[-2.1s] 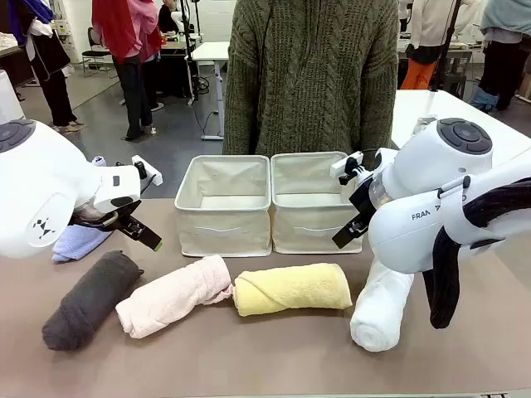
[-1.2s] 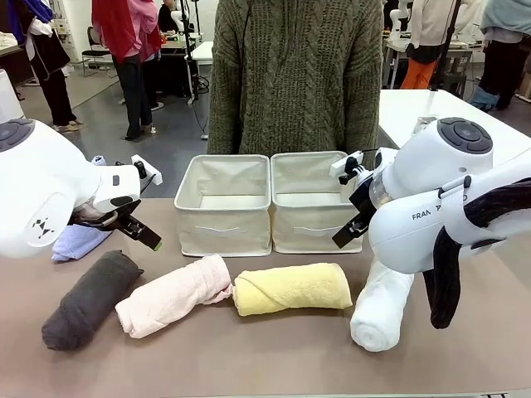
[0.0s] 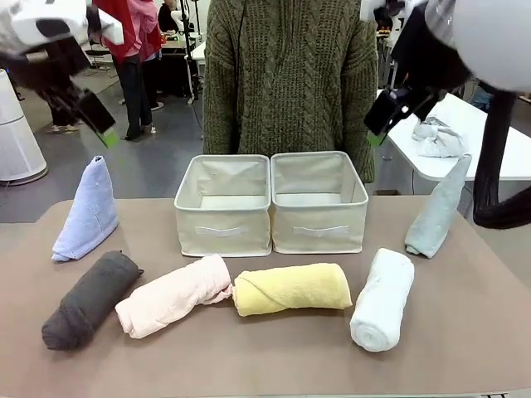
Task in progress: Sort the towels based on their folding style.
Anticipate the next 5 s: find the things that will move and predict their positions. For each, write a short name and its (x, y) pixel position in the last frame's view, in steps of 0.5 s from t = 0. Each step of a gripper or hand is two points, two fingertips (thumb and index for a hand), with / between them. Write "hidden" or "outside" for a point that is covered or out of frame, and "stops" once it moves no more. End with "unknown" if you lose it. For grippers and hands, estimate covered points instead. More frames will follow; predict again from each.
hand on the right: outside outside outside outside outside outside outside (366, 121)/(379, 132) (335, 112)/(356, 126) (306, 196)/(321, 227) (296, 250)/(302, 285)
robot's left gripper: (113, 144)/(81, 123) (115, 148)/(84, 129) (47, 124)/(57, 127) outside outside stops
robot's right gripper: (416, 119)/(374, 142) (418, 122)/(376, 145) (450, 122)/(431, 124) outside outside outside stops

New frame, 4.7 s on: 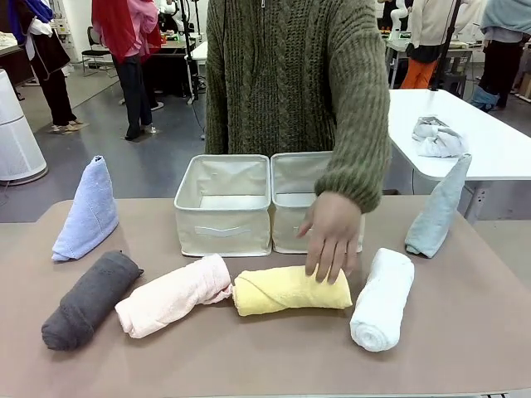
yellow rolled towel: (292, 289) (292, 289) (295, 281) (309, 227) (326, 132) (315, 141) (313, 165) (311, 186) stops
hand on the left: outside outside outside outside outside (274, 149)/(265, 158) (276, 153)/(268, 159) (276, 155)/(269, 160) (257, 154)/(251, 163) outside outside
hand on the right: (298, 235)/(309, 274) (294, 259)/(298, 292) (295, 269)/(293, 299) (314, 208)/(312, 244) (332, 113)/(327, 147) (320, 125)/(313, 152) (311, 151)/(309, 176) (305, 177)/(305, 198) (313, 149)/(316, 159) (344, 157)/(348, 165) outside
robot's left gripper: outside outside outside outside (42, 145)/(19, 134) (89, 190)/(67, 178) (89, 191)/(68, 178) (94, 191)/(73, 180) (108, 181)/(83, 171) (112, 181)/(91, 174) (107, 180)/(94, 175)

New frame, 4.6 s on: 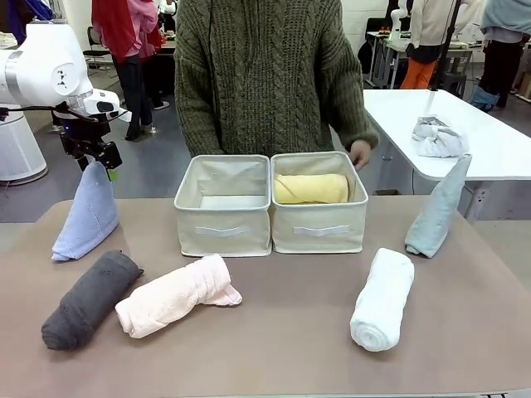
dark gray rolled towel: (91, 300) (91, 300) (91, 300) (91, 300) (91, 300) (91, 300) (90, 300) (85, 273) (117, 192) (207, 87) (305, 104)
blue triangular folded towel: (88, 215) (87, 211) (86, 208) (84, 199) (42, 191) hidden hidden hidden hidden hidden (8, 176)
hand on the left: outside outside outside (233, 103)/(233, 114) (160, 167)/(146, 191) (114, 238)/(82, 257) (112, 269)/(71, 277) (108, 263)/(60, 263) (131, 180)/(94, 191) (196, 66)/(199, 113) (292, 90)/(296, 122)
hand on the right: (352, 161)/(356, 169) outside outside outside outside (357, 174)/(361, 185) (355, 169)/(358, 179) (355, 168)/(358, 177) (357, 171)/(361, 182) (358, 174)/(363, 186) (349, 159)/(355, 171)
robot's left gripper: (109, 182)/(96, 177) (103, 179)/(98, 178) (100, 182)/(95, 181) (103, 160)/(100, 158) (11, 164)/(10, 161) outside outside outside outside outside outside

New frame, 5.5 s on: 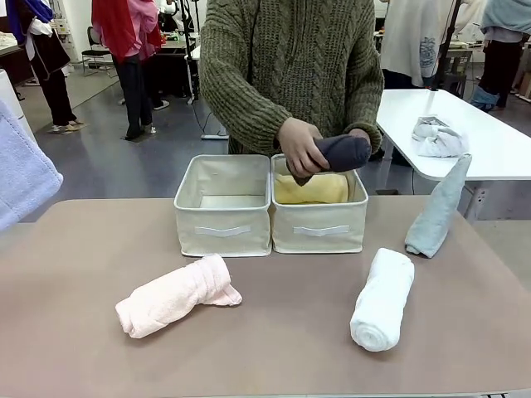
dark gray rolled towel: (329, 156) (315, 178) (314, 187) (314, 192) (313, 197) (312, 201) stops
blue triangular folded towel: (8, 172) (27, 153) (144, 121) (168, 132) (192, 142) (213, 155) (225, 176) (228, 198) (231, 209) stops
hand on the left: (321, 139)/(328, 167) (315, 161)/(319, 187) (320, 175)/(324, 195) (319, 183)/(320, 200) (317, 190)/(317, 206) (317, 194)/(317, 208) (316, 172)/(321, 185) (294, 123)/(298, 134) outside outside outside
robot's left gripper: outside (21, 108)/(20, 104) (147, 78)/(146, 74) (175, 85)/(175, 81) (178, 90)/(178, 86) (226, 123)/(227, 118) (237, 150)/(239, 146) (240, 181)/(243, 177) (241, 199)/(244, 195) (243, 204)/(251, 187) (241, 203)/(249, 180)

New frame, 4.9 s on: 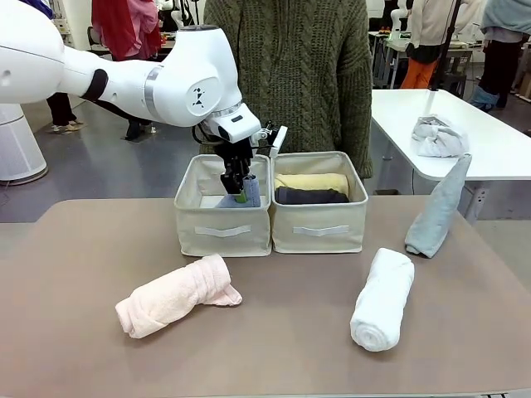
white rolled towel: (382, 300) (382, 300) (382, 300) (382, 300) (382, 300) (382, 300) (382, 300) (382, 300) (380, 271) (377, 235) (374, 199)
hand on the right: outside outside (354, 146)/(358, 153) (355, 163)/(368, 177) (355, 179)/(377, 201) (358, 208)/(387, 237) (363, 269)/(402, 299) (361, 288)/(404, 317) (364, 258)/(401, 288) (367, 218)/(398, 250) (371, 177)/(395, 211)
robot's left gripper: (243, 202)/(249, 185) (241, 201)/(249, 178) (200, 137)/(207, 115) (33, 119)/(48, 97) (6, 141)/(14, 118) (8, 142)/(17, 118) outside outside outside stops

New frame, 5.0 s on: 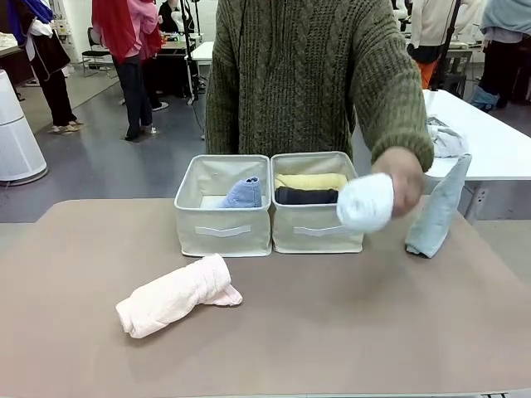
white rolled towel: (374, 199) (354, 188) (334, 176) (314, 165) (315, 183) (317, 201) (316, 212) stops
hand on the left: outside outside outside (275, 141)/(274, 153) (277, 144)/(277, 155) (278, 145)/(280, 156) (279, 145)/(279, 156) (278, 145)/(278, 157) (278, 144)/(278, 157) (255, 148)/(253, 160) (225, 153)/(220, 164)
hand on the right: (371, 177)/(395, 211) (350, 168)/(364, 197) (329, 159)/(332, 183) (309, 149)/(301, 169) (308, 170)/(303, 191) (309, 192)/(305, 211) (305, 198)/(307, 218) (302, 201)/(308, 221) (302, 196)/(306, 215) (316, 166)/(319, 180) (344, 137)/(346, 145)
robot's right gripper: outside outside outside outside (486, 161)/(450, 156) (486, 158)/(450, 153) (493, 149)/(452, 143) (491, 165)/(449, 154) (487, 169)/(448, 155) (479, 178)/(442, 166) (462, 180)/(446, 175)

